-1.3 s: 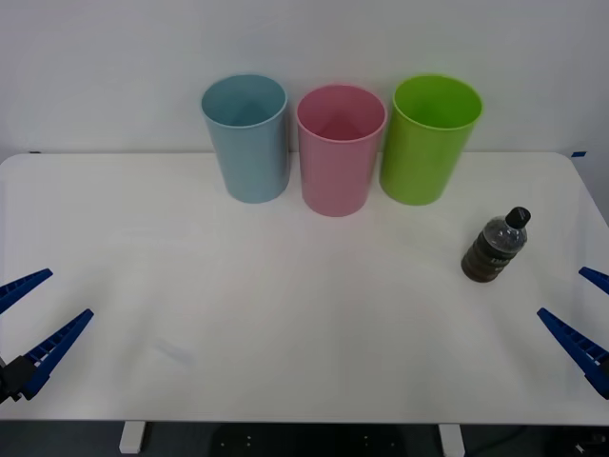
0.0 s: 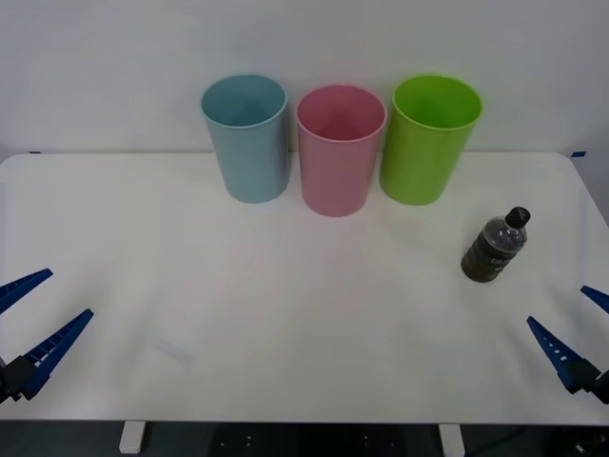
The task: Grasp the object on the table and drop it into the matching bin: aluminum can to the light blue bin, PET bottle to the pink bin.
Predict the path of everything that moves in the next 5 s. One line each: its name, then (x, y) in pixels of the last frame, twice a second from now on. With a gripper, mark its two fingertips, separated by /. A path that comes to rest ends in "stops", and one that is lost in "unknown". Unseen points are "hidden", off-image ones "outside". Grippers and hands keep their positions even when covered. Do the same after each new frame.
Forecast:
PET bottle with black cap and dark label: (494, 248) (494, 248) (494, 248) (494, 248) (494, 248) (493, 248) (491, 248) (495, 248) (508, 247) (520, 240) (521, 203)
robot's right gripper: (535, 319)/(583, 291) (514, 304)/(565, 281) (498, 290)/(550, 269) (483, 275)/(531, 255) (470, 261)/(515, 242) (460, 252)/(505, 233) (471, 248)/(486, 241) (478, 245)/(486, 241) (493, 246)/(502, 242) (502, 238)/(510, 234) (500, 205)/(508, 201)

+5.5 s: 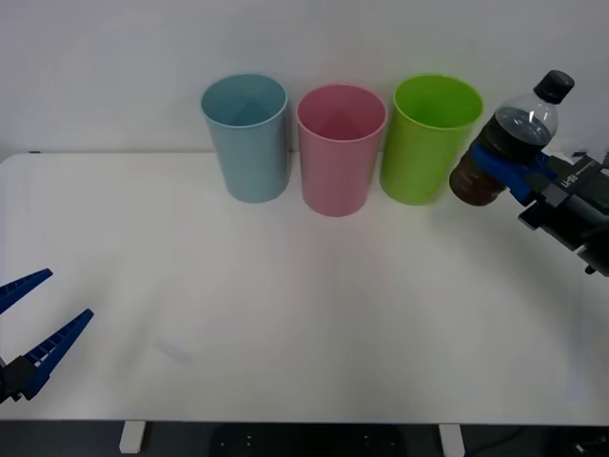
PET bottle with black cap and dark label: (508, 142) (465, 88) (409, 49) (388, 85) (366, 122) (346, 156) (343, 157) (340, 157) (337, 156) stops
robot's right gripper: (483, 143)/(491, 139) (440, 91)/(447, 87) (388, 54)/(395, 50) (349, 50)/(357, 47) (336, 55)/(354, 47) (323, 67)/(367, 46) (341, 86)/(387, 60) (381, 136)/(423, 100) (429, 195)/(469, 151) (466, 240)/(503, 196) (492, 279)/(523, 236)

